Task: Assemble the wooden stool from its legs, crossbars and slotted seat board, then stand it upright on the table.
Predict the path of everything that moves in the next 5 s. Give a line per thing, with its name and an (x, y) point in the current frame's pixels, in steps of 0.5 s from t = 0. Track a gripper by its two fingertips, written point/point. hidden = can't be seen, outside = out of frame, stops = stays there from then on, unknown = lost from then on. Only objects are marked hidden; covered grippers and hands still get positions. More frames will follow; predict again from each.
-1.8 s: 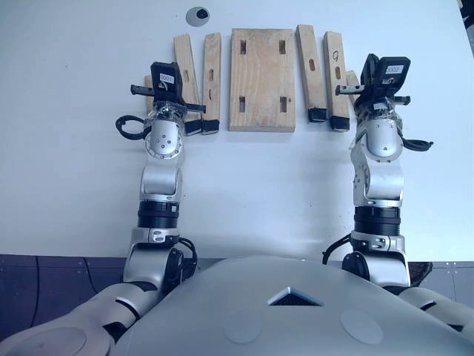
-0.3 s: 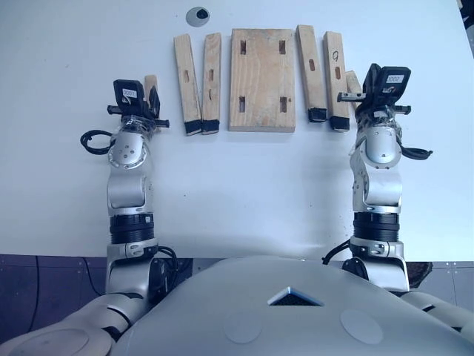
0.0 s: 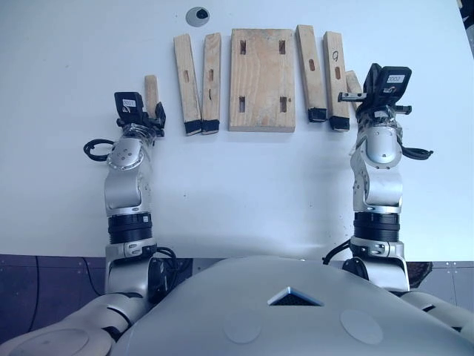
plain wooden crossbar: (152, 102) (152, 102) (207, 7) (241, 18) (276, 28) (343, 30) (357, 32) (344, 32) (341, 31) (330, 31) (321, 35)
left gripper: (134, 103)/(160, 102) (144, 108)/(159, 108) (199, 0)/(220, 7) (230, 13)/(250, 28) (262, 26)/(279, 49) (253, 29)/(270, 46) (242, 33)/(254, 42) stops
right gripper: (373, 64)/(381, 66) (373, 63)/(381, 65) (306, 6)/(323, 10) (300, 4)/(318, 6) (295, 3)/(312, 1) (352, 8)/(365, 8) (365, 9)/(379, 14) (351, 8)/(364, 12) (348, 8)/(361, 11) (333, 9)/(348, 12) (320, 17)/(336, 20)

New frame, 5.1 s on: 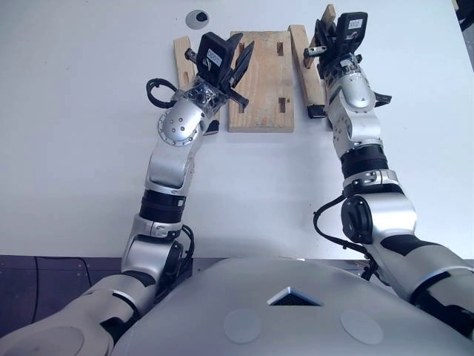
wooden leg with black tip: (307, 71) (308, 67) (308, 64) (303, 20) (280, 28) (248, 37) (216, 41) (218, 51) (219, 56) (216, 53) (215, 50)
plain wooden crossbar: (319, 36) (324, 36) (324, 33) hidden (281, 1) (267, 4) (248, 7) (257, 27) (263, 39) (259, 34) (258, 30)
left gripper: (242, 33)/(254, 42) (240, 33)/(251, 40) (232, 30)/(246, 36) (206, 6)/(233, 7) (195, 0)/(224, 0) (196, 0)/(220, 0) (199, 0)/(216, 0) (210, 0)/(227, 4) (217, 0)/(234, 6) (216, 0)/(232, 2) (216, 0)/(232, 0)
right gripper: (318, 19)/(334, 22) (303, 82)/(331, 74) (308, 87)/(331, 78) (293, 25)/(315, 16) (289, 61)/(306, 36) (323, 41)/(341, 25) (367, 0)/(385, 0) (363, 0)/(381, 0) (361, 0)/(377, 0) (358, 0)/(374, 0) (355, 0)/(371, 0)

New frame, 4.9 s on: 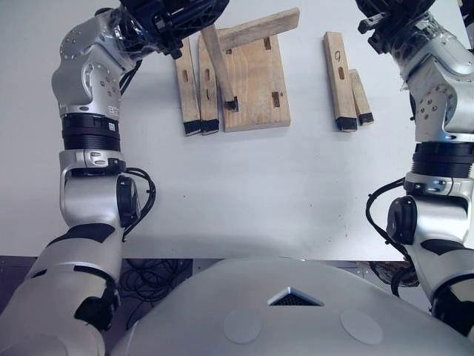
slotted wooden seat board: (253, 78) (253, 78) (255, 79) (259, 84) (264, 89) (268, 95) stops
wooden leg with black tip: (214, 50) (218, 50) (204, 55) (213, 65) (221, 75) (230, 85) stops
wooden leg with pen stroke: (209, 83) (209, 83) (209, 83) (209, 83) (209, 83) (209, 83) (206, 59) (203, 32) (200, 4) (216, 11) (232, 18)
wooden leg with black tip: (187, 85) (187, 85) (187, 85) (187, 85) (187, 85) (187, 85) (180, 85) (172, 86) (164, 87) stops
plain wooden crossbar: (257, 30) (261, 30) (256, 46) (265, 61) (275, 76) (284, 90) stops
left gripper: (215, 0)/(230, 0) (220, 0)/(236, 0) (215, 13)/(221, 39) (204, 27)/(216, 50) (193, 42)/(211, 61) (182, 56)/(206, 72) (198, 42)/(219, 51) (204, 21)/(226, 25) (211, 0)/(233, 0) (234, 0)/(254, 0) (257, 0)/(275, 0)
right gripper: (355, 0)/(371, 0) (354, 0)/(370, 0) (352, 0)/(367, 0) (359, 8)/(374, 8) (366, 15)/(380, 16) (373, 23)/(387, 24) outside outside outside outside outside

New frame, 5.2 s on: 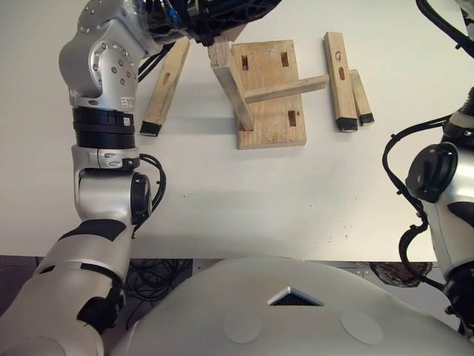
slotted wooden seat board: (267, 95) (267, 95) (267, 95) (267, 95) (266, 96) (264, 97) (257, 97) (248, 88) (246, 77) (245, 74) (250, 75)
wooden leg with black tip: (230, 84) (230, 84) (230, 84) (228, 85) (225, 86) (222, 87) (212, 87) (200, 76) (192, 54) (184, 44) (186, 42)
wooden leg with pen stroke: (238, 21) (292, 36) (346, 52) (352, 61) (346, 68) (337, 75) (323, 77) (307, 67) (293, 57) (283, 54) (260, 51)
plain wooden crossbar: (286, 89) (286, 89) (286, 89) (284, 90) (282, 91) (279, 93) (269, 94) (253, 82) (242, 66) (233, 62) (222, 55)
left gripper: (267, 0)/(284, 0) (251, 0)/(269, 0) (236, 0)/(255, 0) (256, 0)/(273, 1) (285, 0)/(300, 2) (306, 6)/(317, 9) (292, 9)/(304, 10) (244, 0)/(261, 0) (221, 6)/(241, 9) (230, 15)/(248, 22) outside
right gripper: outside outside (370, 32)/(375, 13) (361, 46)/(364, 23) (348, 64)/(351, 37) (335, 78)/(336, 49) (313, 87)/(316, 58) (286, 77)/(295, 52) (272, 67)/(287, 43) (295, 65)/(313, 44) (294, 50)/(315, 36)

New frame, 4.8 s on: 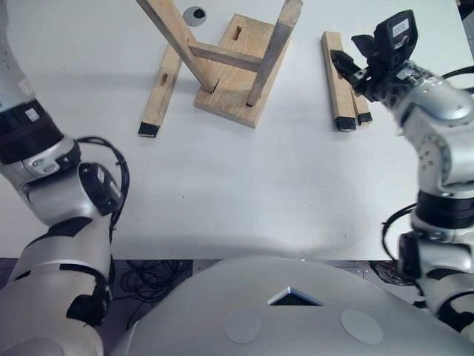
slotted wooden seat board: (243, 70) (261, 82) (259, 100) (263, 101) stops
wooden leg with black tip: (180, 40) (196, 44) (230, 27) (255, 27) (280, 28) (300, 28) stops
wooden leg with pen stroke: (275, 50) (237, 52) (194, 56) (209, 46) (225, 37) (236, 29) stops
plain wooden crossbar: (226, 57) (216, 52) (216, 39) (236, 29) (256, 19) (271, 11) stops
wooden crossbar with black tip: (358, 97) (360, 97) (360, 97) (360, 98) (361, 99) (361, 99) (359, 97) (358, 97) hidden hidden (324, 2)
left gripper: outside (163, 19)/(179, 31) (167, 0)/(193, 0) (189, 30)/(208, 33) (212, 60)/(223, 67) (221, 78)/(227, 87) (175, 49)/(182, 52) (183, 47)/(190, 49) (202, 25)/(219, 26) (224, 0)/(253, 0) (213, 0)/(238, 0)
right gripper: (331, 51)/(353, 37) (238, 48)/(258, 36) (250, 36)/(265, 30) (269, 63)/(280, 56) (288, 90)/(296, 83) (314, 114)/(322, 107) (368, 125)/(391, 116) (359, 120)/(375, 111) (345, 64)/(367, 60) (326, 0)/(356, 0) (298, 7)/(331, 4)

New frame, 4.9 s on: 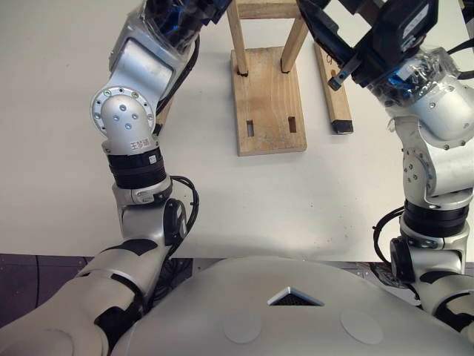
wooden leg with black tip: (166, 87) (166, 87) (165, 87) (164, 87) (165, 89) (166, 89) (167, 88) (157, 79) hidden hidden (273, 19)
wooden crossbar with black tip: (355, 2) (199, 3) (157, 24) (143, 50) (150, 57) (149, 59) (148, 62) (135, 50) hidden hidden hidden
left gripper: (233, 0)/(259, 0) (131, 0)/(154, 0) (118, 13)/(135, 12) (126, 29)/(138, 27) (136, 40)/(147, 38) (139, 69)/(155, 72) (143, 99)/(164, 106) (136, 98)/(157, 104) outside outside (253, 24)/(272, 42)
right gripper: (295, 0)/(330, 0) (311, 35)/(335, 19) (327, 31)/(344, 19) (342, 16)/(353, 15) (340, 19)/(350, 18) (339, 28)/(349, 26) (338, 36)/(347, 35) (350, 27)/(359, 25) outside outside outside

